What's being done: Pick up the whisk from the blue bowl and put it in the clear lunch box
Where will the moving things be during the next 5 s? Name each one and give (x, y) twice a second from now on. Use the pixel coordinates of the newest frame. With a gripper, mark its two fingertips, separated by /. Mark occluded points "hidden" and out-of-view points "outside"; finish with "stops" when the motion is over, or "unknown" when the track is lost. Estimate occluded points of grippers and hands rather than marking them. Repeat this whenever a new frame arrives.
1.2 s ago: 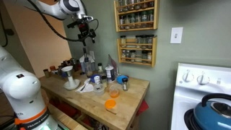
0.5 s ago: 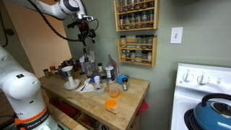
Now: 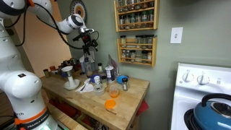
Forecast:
small wire whisk ball: (95, 78) (95, 78) (95, 78) (95, 78) (95, 78) (95, 78) (95, 78) (95, 78) (95, 78) (93, 77) (90, 76)
gripper: (97, 51)/(90, 55) (99, 56)/(92, 58) (97, 58)/(90, 58) (94, 69)/(86, 68) (96, 69)/(88, 69) (100, 74)/(94, 74) (101, 75)/(96, 75) (101, 76)/(98, 76) (100, 76)/(100, 76) (99, 71)/(98, 71) (91, 70)/(91, 70)

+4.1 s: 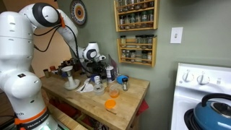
small wire whisk ball: (95, 78) (92, 77) (90, 76) (86, 76) (85, 78) (87, 80) (91, 81) (95, 82) (97, 83) (99, 87) (99, 87)
gripper: (101, 76)/(100, 76) (98, 70)/(97, 70) (91, 70)/(90, 70) (87, 77)/(86, 77) (87, 79)/(87, 79) (87, 81)/(86, 81) (92, 83)/(91, 83) (96, 83)/(95, 83) (98, 84)/(97, 84) (101, 83)/(94, 83) (99, 75)/(88, 74)

